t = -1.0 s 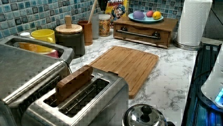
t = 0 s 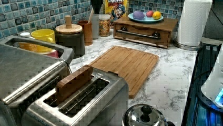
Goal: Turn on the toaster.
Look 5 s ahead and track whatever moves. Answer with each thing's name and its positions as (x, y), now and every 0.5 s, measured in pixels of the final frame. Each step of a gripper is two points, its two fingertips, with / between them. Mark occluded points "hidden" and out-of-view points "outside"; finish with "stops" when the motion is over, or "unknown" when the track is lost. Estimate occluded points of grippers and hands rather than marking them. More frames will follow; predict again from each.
black robot gripper: (96, 14)/(99, 13) (96, 25)/(99, 24) (96, 34)/(99, 33) (98, 41)/(101, 40) (111, 50)/(114, 50) (117, 60)/(120, 59) (116, 66)/(118, 65) (115, 72)/(117, 71) (108, 73)/(111, 72) (108, 73)/(111, 72) (112, 77)/(114, 76)

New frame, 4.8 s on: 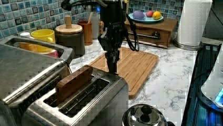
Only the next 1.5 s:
brown wooden toast slice: (75, 86) (74, 93) (74, 95) (73, 98)
black robot gripper: (112, 74)/(115, 73) (111, 82)/(114, 81) (110, 85)/(113, 84) (109, 88)/(112, 87)

